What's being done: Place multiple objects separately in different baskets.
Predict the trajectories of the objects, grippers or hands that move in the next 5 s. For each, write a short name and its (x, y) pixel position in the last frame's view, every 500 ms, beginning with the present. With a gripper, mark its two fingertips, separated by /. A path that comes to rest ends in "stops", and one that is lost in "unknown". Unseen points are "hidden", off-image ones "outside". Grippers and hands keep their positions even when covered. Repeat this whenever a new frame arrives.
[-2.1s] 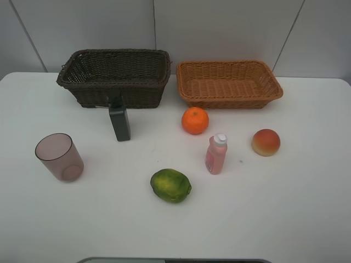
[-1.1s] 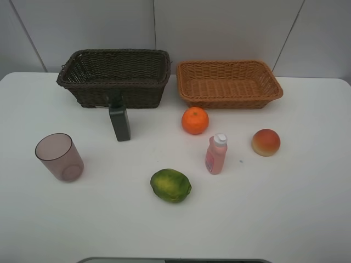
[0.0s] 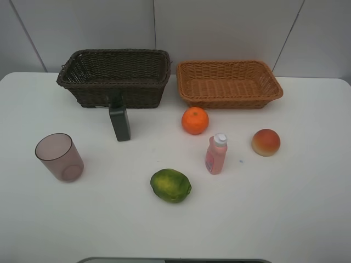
peach: (266, 142) (266, 142) (266, 142) (266, 142) (266, 142) (266, 143) (267, 143) (267, 143) (269, 137) (271, 109) (253, 73)
black robot gripper: outside outside outside (296, 117)/(342, 119) (261, 123)/(301, 127) (252, 135)/(290, 139) (253, 141)/(285, 143) (253, 146)/(281, 146) (254, 141)/(283, 140) (255, 114)/(285, 110) (239, 78)/(267, 73)

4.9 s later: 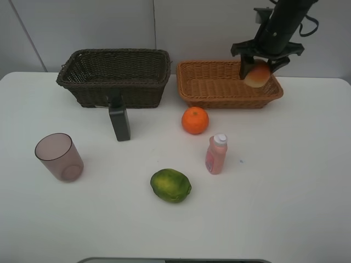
peach: (257, 73) (237, 70) (230, 78) (231, 75) stops
orange: (195, 120) (195, 120) (195, 120) (195, 120) (195, 120) (195, 120) (195, 120) (195, 120) (194, 120) (202, 109) (212, 94)
black robot gripper: (242, 78)/(271, 73) (224, 76)/(248, 72) (217, 75)/(248, 75) (203, 80)/(238, 78) (184, 99)/(224, 98) (181, 109)/(222, 111) (177, 114)/(216, 118) (176, 118)/(212, 122) (178, 123)/(209, 126) (186, 114)/(216, 115) (195, 100)/(226, 99)

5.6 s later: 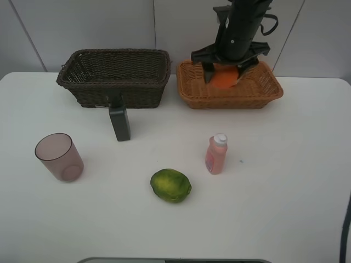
orange: (224, 75) (215, 77) (218, 83) (196, 78) stops
pink bottle with white cap: (217, 154) (217, 154) (217, 154) (217, 154) (217, 154) (217, 154) (217, 154) (217, 154) (217, 154) (217, 155) (216, 146)
black robot gripper: (207, 83)/(239, 79) (200, 82)/(228, 80) (204, 78)/(232, 77) (205, 71)/(240, 70) (198, 81)/(239, 76) (193, 107)/(236, 95) (195, 135)/(236, 122) (195, 145)/(235, 132) (195, 155)/(233, 142) (199, 159)/(230, 149) (202, 148)/(225, 140)

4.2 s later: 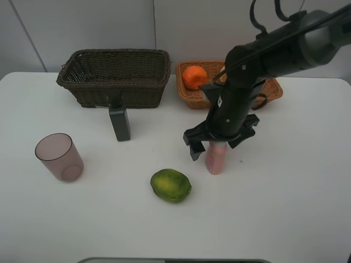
pink bottle with white cap: (217, 154) (218, 156) (212, 131) (203, 99) (165, 62) (139, 53) (137, 70) (137, 75) (133, 78) (117, 85) (117, 85)
black robot gripper: (195, 160)/(232, 147) (203, 159)/(228, 150) (198, 132)/(222, 124) (189, 99)/(214, 91) (152, 59)/(175, 55) (128, 46)/(149, 46) (128, 59)/(146, 60) (128, 65)/(146, 66) (121, 66)/(154, 67) (118, 54)/(164, 46) (145, 84)/(177, 67)

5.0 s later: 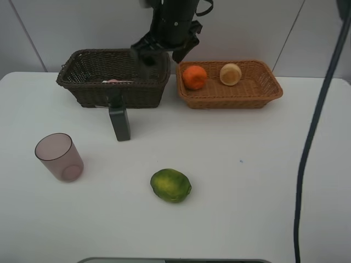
green mango: (171, 185) (171, 185) (171, 185) (171, 185) (171, 185) (171, 185) (173, 187) (173, 187) (189, 141) (204, 94) (228, 75)
black robot gripper: (144, 79)/(177, 62) (155, 133)/(177, 119) (162, 177)/(178, 164) (161, 194)/(179, 176) (161, 203)/(180, 180) (158, 207)/(179, 182) (160, 207)/(179, 183) (160, 207)/(179, 184) (174, 155)/(198, 138) (189, 101)/(218, 90) (215, 77)/(240, 73)

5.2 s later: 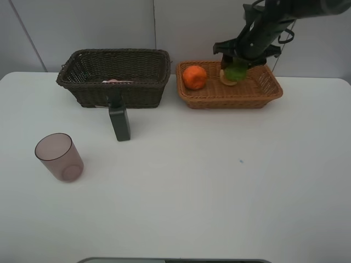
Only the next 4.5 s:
green mango: (235, 69) (231, 77) (228, 84) stops
black robot gripper: (224, 70)/(247, 68) (221, 69)/(250, 69) (219, 70)/(253, 70) (223, 76)/(262, 73) (247, 81)/(291, 77) (340, 72)/(350, 71) outside outside outside outside

